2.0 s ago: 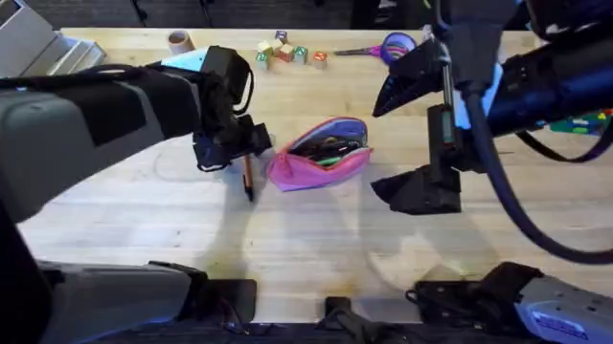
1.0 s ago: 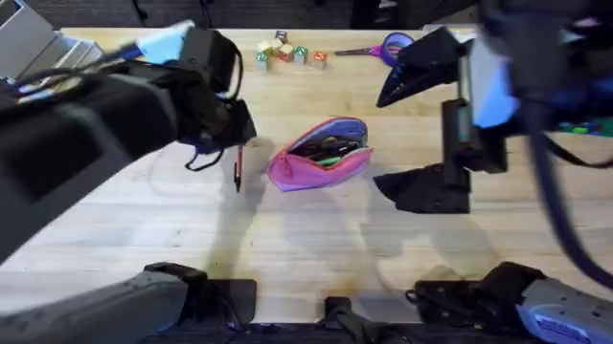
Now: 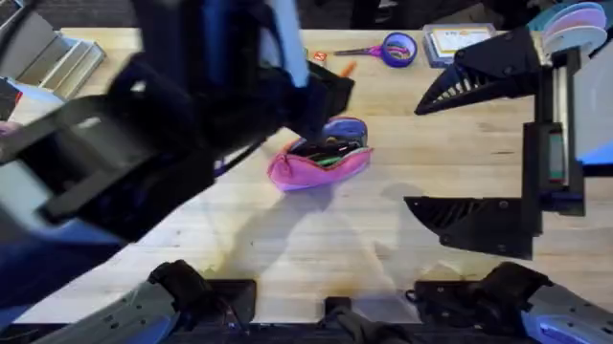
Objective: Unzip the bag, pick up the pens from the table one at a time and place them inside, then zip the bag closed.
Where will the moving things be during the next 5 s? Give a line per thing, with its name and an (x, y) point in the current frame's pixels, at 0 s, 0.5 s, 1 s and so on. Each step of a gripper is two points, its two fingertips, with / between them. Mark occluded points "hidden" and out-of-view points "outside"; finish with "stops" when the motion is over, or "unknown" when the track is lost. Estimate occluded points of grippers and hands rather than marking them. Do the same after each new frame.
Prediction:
orange pen: (324, 97) (338, 133) hidden hidden hidden (329, 158) (329, 158) (329, 158) (329, 158) (329, 158) hidden
robot's left gripper: (341, 77)/(341, 77) (358, 122)/(358, 122) (336, 149)/(336, 149) (326, 137)/(350, 155) (310, 120)/(351, 152) (259, 140)/(304, 182) (228, 150)/(267, 195) (212, 127)/(242, 176) (242, 143)/(252, 192) stops
robot's right gripper: (404, 196)/(414, 112) (406, 200)/(416, 118) (405, 200)/(416, 118) (405, 200)/(416, 118) (405, 200)/(416, 118) (396, 196)/(406, 119) (396, 195)/(406, 118) (387, 193)/(396, 120) (387, 192)/(397, 121) (338, 189)/(359, 133) (295, 176)/(350, 139)

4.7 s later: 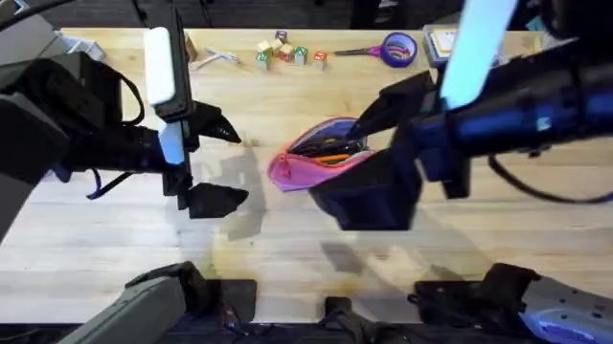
robot's left gripper: (240, 141)/(249, 188) (240, 141)/(249, 189) (240, 141)/(249, 189) (240, 141)/(249, 189) (240, 141)/(249, 189) (240, 141)/(249, 189) (240, 141)/(249, 189) (240, 141)/(249, 189) (240, 141)/(249, 189) (240, 141)/(249, 188) (256, 139)/(261, 182)
robot's right gripper: (310, 182)/(345, 133) (295, 166)/(355, 138) (287, 156)/(349, 140) (275, 165)/(329, 167) (265, 166)/(314, 172) (257, 162)/(303, 169) (275, 157)/(297, 161) (286, 158)/(286, 158) (283, 142)/(284, 142) stops

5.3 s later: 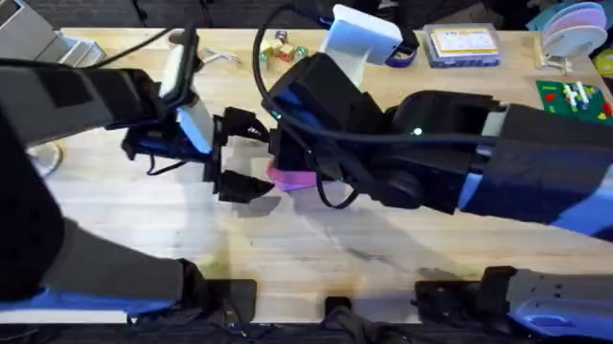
robot's left gripper: (273, 141)/(275, 181) (287, 145)/(287, 161) (288, 153)/(288, 153) (288, 153)/(288, 153) (288, 153)/(288, 153) (280, 135)/(281, 175) (248, 135)/(252, 178) stops
robot's right gripper: (286, 140)/(286, 140) (286, 140)/(286, 140) (315, 129)/(315, 129) (328, 122)/(328, 122) (292, 145)/(342, 137) (289, 145)/(342, 140) (266, 169)/(319, 166) (254, 165)/(302, 164) (266, 151)/(296, 152) (281, 150)/(282, 150) (280, 147)/(281, 147)

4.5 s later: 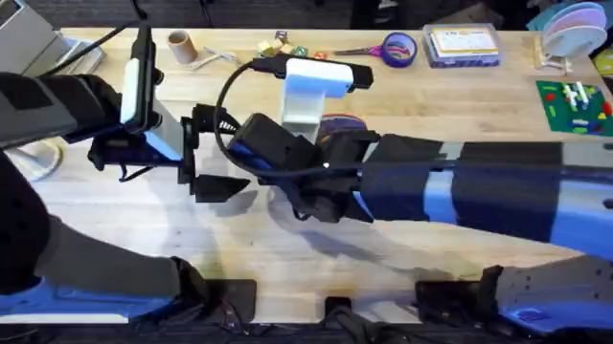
robot's left gripper: (246, 135)/(250, 178) (246, 135)/(250, 178) (247, 131)/(252, 175) (273, 139)/(272, 184) (281, 137)/(279, 181) (289, 144)/(289, 170) (291, 153)/(291, 153) stops
robot's right gripper: (281, 150)/(282, 150) (280, 147)/(281, 147) (273, 153)/(276, 153) (277, 148)/(277, 148) (278, 147)/(278, 147) (281, 144)/(281, 144) (297, 136)/(297, 136) (343, 124)/(343, 124) (384, 111)/(384, 111) (381, 124)/(381, 124) (396, 106)/(436, 118)

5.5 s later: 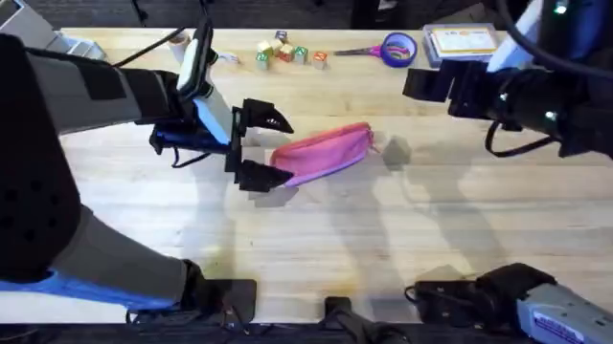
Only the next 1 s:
robot's left gripper: (292, 131)/(294, 170) (278, 119)/(281, 166) (217, 97)/(259, 143)
robot's right gripper: (418, 83)/(469, 89) (422, 85)/(475, 90) (439, 104)/(496, 106)

